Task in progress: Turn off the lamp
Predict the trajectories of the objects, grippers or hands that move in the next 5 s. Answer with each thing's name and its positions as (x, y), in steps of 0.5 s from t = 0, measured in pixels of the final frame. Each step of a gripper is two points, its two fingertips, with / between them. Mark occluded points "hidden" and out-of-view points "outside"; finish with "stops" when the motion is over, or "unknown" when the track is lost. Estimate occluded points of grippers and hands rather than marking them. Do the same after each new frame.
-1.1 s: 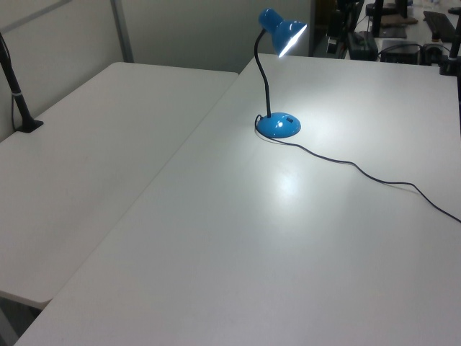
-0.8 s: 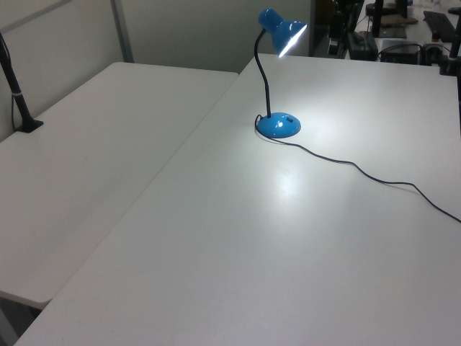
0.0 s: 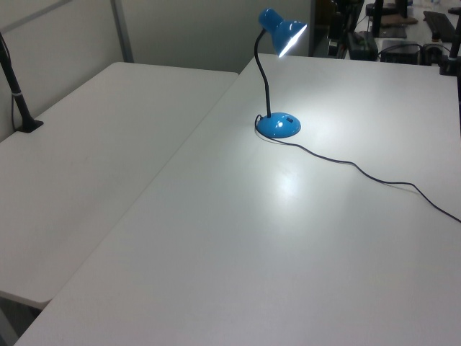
gripper: (340, 44)/(332, 55) (340, 44)/(332, 55) (340, 44)/(332, 55) (342, 47)/(345, 59) (332, 77)/(333, 86) (314, 104)/(314, 105) (303, 112)/(302, 112) (296, 118)/(296, 119) (291, 114)/(291, 114) stops

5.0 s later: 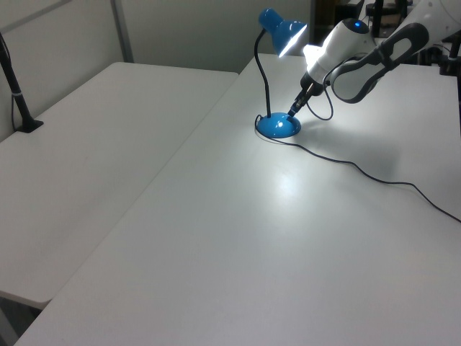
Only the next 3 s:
gripper: (291, 114)/(291, 114) (291, 114)/(291, 115) (292, 118)/(292, 118) (292, 119)/(292, 119) (292, 121)/(292, 122) (300, 125)/(300, 125) (331, 106)/(329, 110)

